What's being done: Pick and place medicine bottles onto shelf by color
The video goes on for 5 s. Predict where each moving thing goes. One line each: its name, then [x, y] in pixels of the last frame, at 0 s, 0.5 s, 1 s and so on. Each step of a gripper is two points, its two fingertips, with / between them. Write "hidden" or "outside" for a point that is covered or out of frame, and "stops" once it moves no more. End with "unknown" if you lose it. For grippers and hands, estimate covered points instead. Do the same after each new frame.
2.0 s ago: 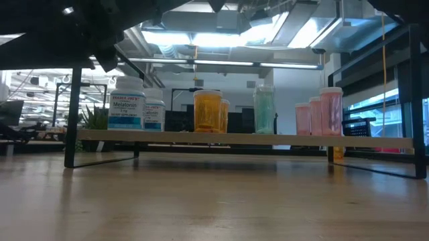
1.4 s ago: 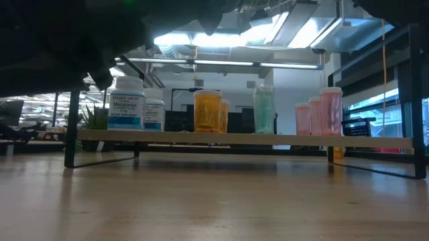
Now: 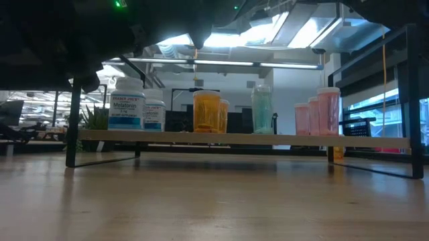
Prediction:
white melatonin bottle: hidden hidden hidden hidden [13, 78] [61, 65] [117, 91] [114, 91] [114, 95] stops
robot's right gripper: outside outside outside outside outside [58, 13]/[90, 27] [87, 50]/[108, 54] [88, 55]/[107, 58] [89, 62]/[108, 66] [89, 68]/[110, 71] [97, 70]/[117, 70]

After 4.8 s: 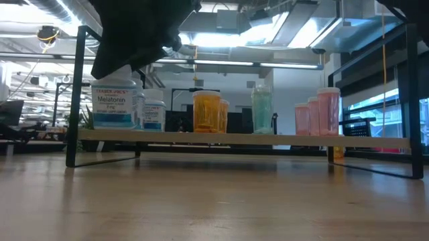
robot's right gripper: [93, 69]/[114, 70] [97, 70]/[117, 69] [101, 70]/[120, 67] [98, 48]/[118, 47] outside outside outside [328, 42]/[342, 41] [334, 74]/[350, 73] [325, 98]/[341, 99] [330, 113]/[347, 113]

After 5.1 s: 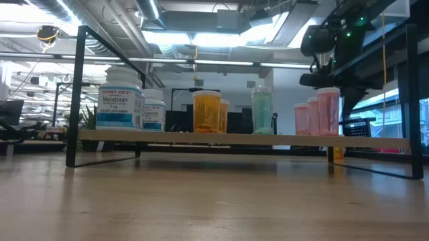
robot's left gripper: outside outside/[184, 2] [159, 18]/[178, 24] [160, 20]/[179, 26] [167, 20]/[192, 20] [177, 19]/[206, 11] [180, 24]/[210, 18] [182, 26]/[212, 21] [185, 32]/[216, 29] [182, 32]/[211, 31] [182, 32]/[211, 31]
robot's right gripper: [325, 112]/[343, 113] [319, 110]/[336, 112] [319, 110]/[336, 112] [319, 110]/[336, 112] [319, 110]/[336, 112] [323, 111]/[341, 112] [326, 116]/[350, 116] [324, 128]/[355, 125] [323, 134]/[353, 131] [319, 134]/[349, 132] [321, 142]/[351, 141]

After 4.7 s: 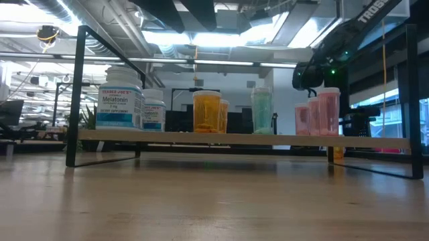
orange pill bottle: [338, 147] [338, 147] [338, 147] [339, 147] [340, 146] [342, 146] [343, 146] [341, 134] [347, 119] [357, 106] [368, 94]
robot's left gripper: [182, 32]/[211, 31] [184, 34]/[213, 34] [184, 35]/[214, 34] [184, 35]/[214, 34] [184, 35]/[214, 34] [184, 35]/[214, 34] [185, 35]/[215, 34] [189, 34]/[220, 31] [191, 34]/[224, 29] stops
robot's right gripper: [321, 140]/[351, 138] [321, 142]/[351, 140] [326, 142]/[347, 141] [329, 142]/[344, 141] [331, 142]/[346, 140] [336, 143]/[349, 140] [338, 143]/[351, 139] [335, 134]/[346, 131] [340, 114]/[351, 113] [349, 96]/[360, 96] [373, 89]/[381, 90]

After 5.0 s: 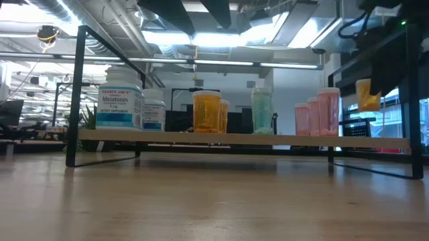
orange pill bottle: [368, 94] [384, 87] [398, 81] hidden hidden hidden hidden hidden hidden hidden hidden
robot's left gripper: [193, 34]/[226, 28] [193, 34]/[226, 28] [193, 34]/[226, 28] [202, 31]/[238, 20] [201, 27]/[232, 23] [194, 19]/[224, 12] [193, 17]/[222, 10] [204, 11]/[230, 4] outside outside outside
robot's right gripper: [373, 89]/[381, 90] [396, 82]/[400, 86] outside/[426, 79] outside outside outside outside outside outside outside outside

